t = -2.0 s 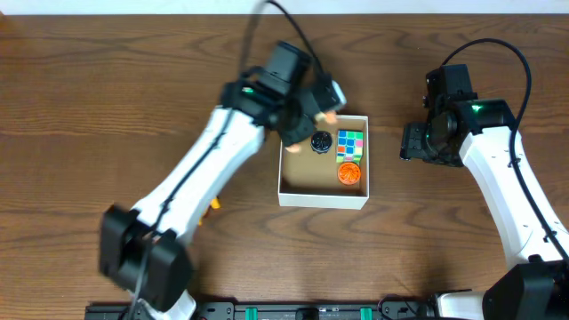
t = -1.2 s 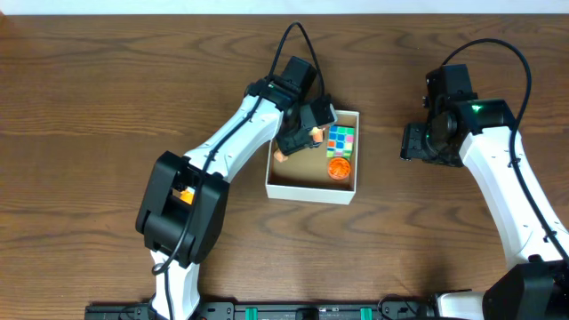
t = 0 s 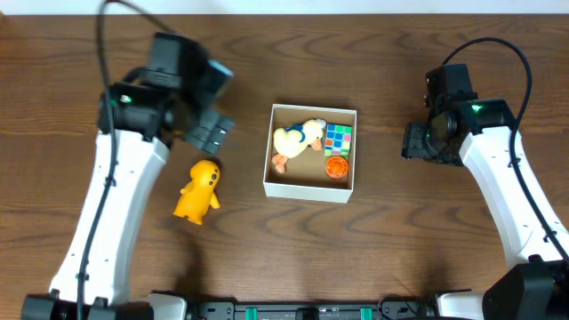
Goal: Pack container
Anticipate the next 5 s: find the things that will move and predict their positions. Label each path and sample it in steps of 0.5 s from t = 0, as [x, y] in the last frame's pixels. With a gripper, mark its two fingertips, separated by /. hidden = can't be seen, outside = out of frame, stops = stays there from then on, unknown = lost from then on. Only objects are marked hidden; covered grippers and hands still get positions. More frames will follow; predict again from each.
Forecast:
white cardboard box: [310, 153] [310, 153] [310, 153] [310, 153] [310, 153] [310, 153] [310, 153] [318, 171] stops
plush duck with blue scarf: [297, 142] [297, 142] [297, 142] [297, 142] [297, 142] [297, 142] [297, 142] [300, 162] hidden [299, 164] [299, 164]
yellow rubber toy figure: [198, 192] [198, 192] [198, 192] [208, 182] [225, 144] [278, 160] [298, 169] [317, 191] [312, 192] stops
orange ribbed disc: [336, 167] [336, 167] [336, 167] [336, 167] [336, 167] [336, 167] [336, 167] hidden [346, 178] stops
robot's left gripper: [170, 108]/[213, 132] [177, 174]/[216, 186] [185, 194]/[224, 203] [203, 198]/[207, 199] [229, 115]/[233, 117] [294, 148]/[295, 151] [294, 165]/[295, 167] [317, 194]/[318, 196] [307, 184]/[312, 194] [297, 172]/[314, 201] [211, 115]/[254, 135]

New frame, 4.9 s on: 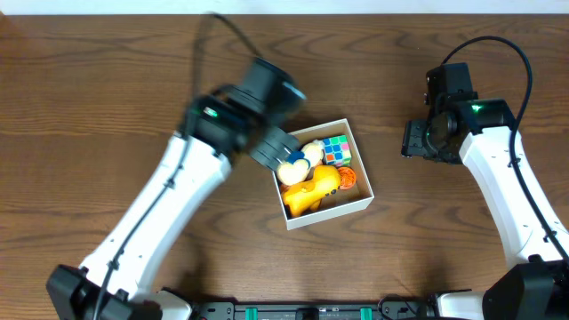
white cardboard box: [319, 174] [319, 174] [318, 174] [313, 177] [308, 180] [308, 180] [308, 180] [311, 179] [316, 178] stops
yellow rubber toy figure: [311, 189] [311, 189] [310, 189] [304, 191] [297, 193] [297, 193] [297, 193] [301, 192] [305, 191] [306, 188] [306, 187]
multicolored puzzle cube: [336, 150] [336, 150] [336, 151] [336, 158] [337, 167] [337, 167] [337, 167] [338, 163] [338, 158] [341, 157] [343, 157]
orange ribbed disc: [346, 178] [346, 178] [344, 178] [340, 186] [334, 197] [334, 197] [334, 197] [338, 193] [342, 188] stops
robot's left gripper: [233, 115]/[273, 142] [207, 140]/[247, 150] [215, 138]/[253, 147] [232, 123]/[269, 134] [231, 126]/[268, 137] [209, 162]/[248, 173] [218, 180]/[257, 187] [231, 185]/[269, 195] [228, 178]/[266, 190] [231, 158]/[268, 172] [221, 147]/[259, 162]
robot's right gripper: [409, 146]/[440, 150] [405, 148]/[435, 153] [386, 172]/[413, 178] [354, 188]/[381, 189] [356, 185]/[382, 186] [360, 166]/[387, 168] [359, 158]/[385, 160] [355, 153]/[381, 155] [356, 159]/[381, 161] [359, 170]/[385, 173] [369, 168]/[397, 171]

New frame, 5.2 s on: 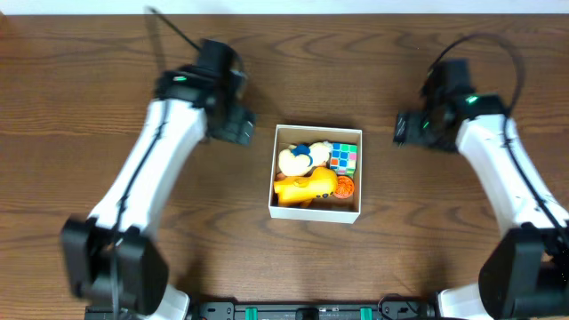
robot's left gripper: [200, 118]/[242, 130] [137, 88]/[186, 88] [99, 137]/[157, 129] [99, 204]/[154, 190] [99, 204]/[153, 190] [98, 204]/[153, 190] [98, 204]/[153, 190] [98, 204]/[153, 190] [98, 204]/[153, 190] [98, 205]/[153, 191] [99, 227]/[153, 210]
robot's right gripper: [399, 132]/[438, 138] [432, 91]/[481, 97] [453, 130]/[509, 141] [441, 180]/[490, 197] [440, 185]/[489, 201] [440, 209]/[490, 219] [426, 173]/[474, 177] [411, 180]/[462, 175] stops

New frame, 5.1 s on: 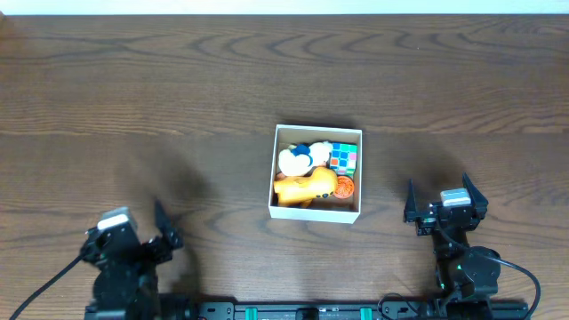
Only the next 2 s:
robot's left gripper: [106, 217]/[158, 201] [134, 190]/[182, 181] [146, 181]/[194, 179] stops

